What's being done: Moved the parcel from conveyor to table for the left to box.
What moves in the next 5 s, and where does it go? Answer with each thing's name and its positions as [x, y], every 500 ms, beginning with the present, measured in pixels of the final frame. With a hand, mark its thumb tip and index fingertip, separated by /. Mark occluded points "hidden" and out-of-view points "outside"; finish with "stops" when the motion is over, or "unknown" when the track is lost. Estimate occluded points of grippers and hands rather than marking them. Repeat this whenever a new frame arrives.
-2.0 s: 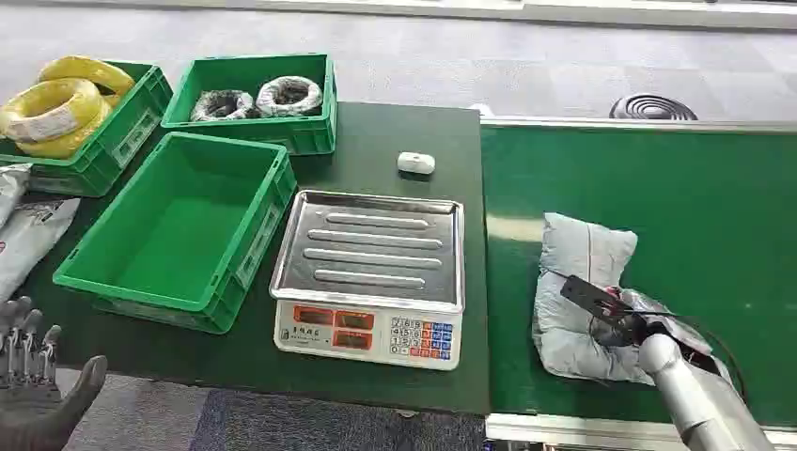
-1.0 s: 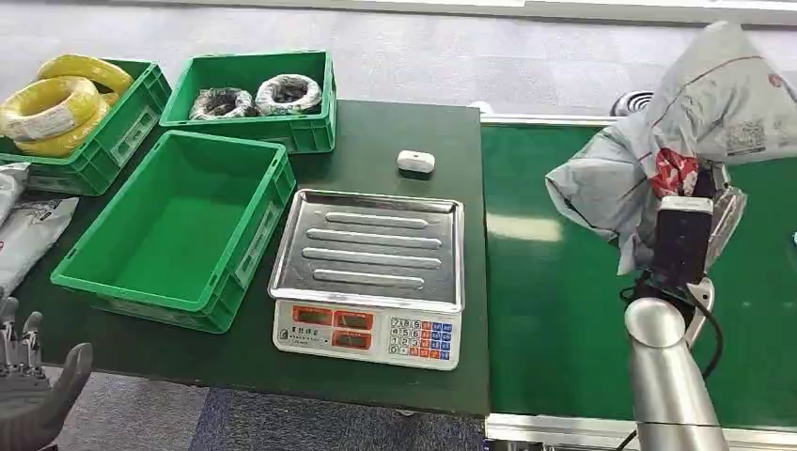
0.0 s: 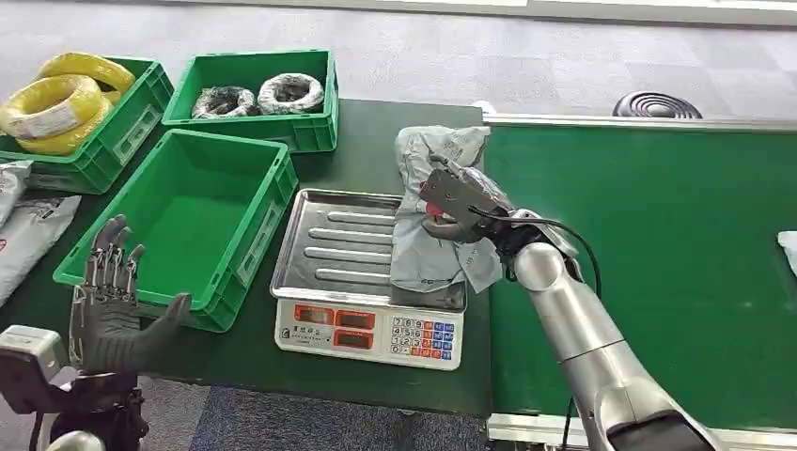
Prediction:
grey plastic parcel with red print: [795, 268] [795, 282] [795, 293] [795, 300] [794, 305] [791, 308] [785, 309] [778, 310] [769, 310] [760, 310] [752, 310]
left robot hand: [186, 297]/[139, 247] [276, 281]/[229, 199] [355, 277]/[322, 189] [393, 272]/[365, 189] [400, 270]/[367, 200] [401, 265]/[359, 206] [390, 253]/[348, 188] [379, 242]/[336, 169] [398, 245]/[357, 172] [430, 277]/[401, 201] [427, 279]/[399, 210]
right robot hand: [423, 225]/[432, 157] [446, 198]/[486, 113] [497, 221]/[572, 132] [547, 263]/[646, 175] [544, 289]/[642, 203] [530, 314]/[620, 229] [527, 316]/[618, 233] [524, 318]/[617, 236] [536, 321]/[638, 245] stops

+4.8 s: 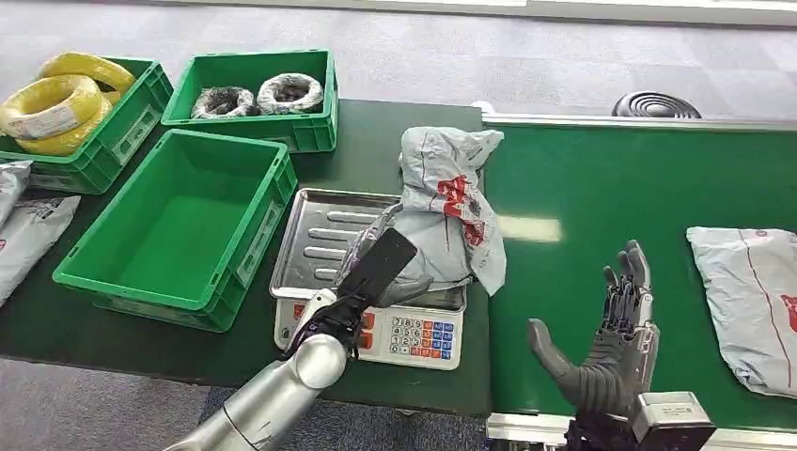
grey plastic parcel with red print: [447, 211] [444, 213] [441, 216] [438, 219] [436, 222] [435, 224] [435, 224] [433, 226] [427, 233] stops
grey plastic parcel with red print: [756, 310] [747, 310] [738, 310] [730, 310] [721, 310] [711, 310] [701, 310] [692, 309] [681, 309] [670, 308] [659, 308]
left robot hand: [431, 280]/[402, 206] [420, 277]/[394, 217] [409, 274]/[386, 228] [398, 270]/[377, 239] [405, 265]/[386, 224] [416, 268]/[401, 217] [426, 280]/[405, 228] [431, 287]/[407, 242] [412, 269]/[392, 252] [390, 248]/[369, 203] [432, 265]/[403, 190]
right robot hand: [533, 321]/[633, 242] [535, 325]/[636, 246] [538, 328]/[639, 251] [540, 331]/[643, 255] [543, 331]/[646, 259] [544, 330]/[649, 260] [536, 332]/[636, 257] [530, 332]/[627, 254] [533, 329]/[632, 252] [538, 328]/[641, 253] [539, 318]/[644, 242]

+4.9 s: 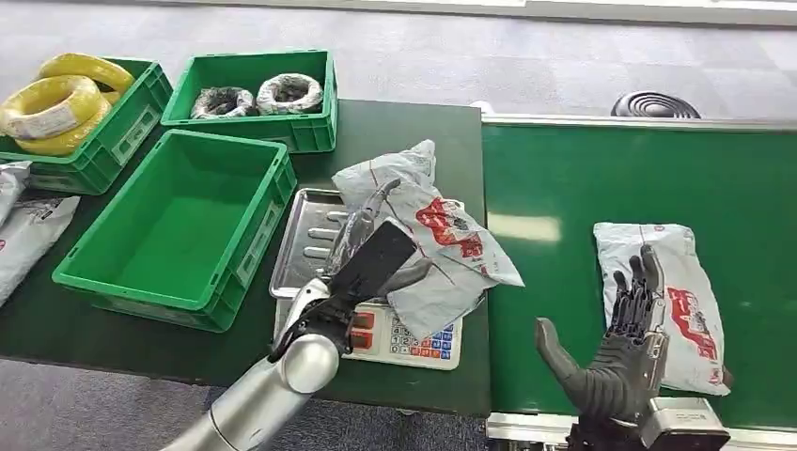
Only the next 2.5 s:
grey plastic parcel with red print: [425, 237] [421, 231] [420, 228] [416, 228] [382, 211] [350, 192]
grey plastic parcel with red print: [661, 308] [651, 307] [641, 306] [630, 306] [618, 305] [611, 304]
left robot hand: [428, 262]/[398, 182] [446, 279]/[420, 225] [447, 285]/[431, 249] [431, 278]/[414, 255] [378, 240]/[351, 217] [334, 206]/[300, 178]
right robot hand: [542, 320]/[648, 245] [529, 310]/[630, 229] [522, 305]/[619, 223] [518, 309]/[613, 227] [526, 312]/[621, 233] [534, 313]/[630, 237]

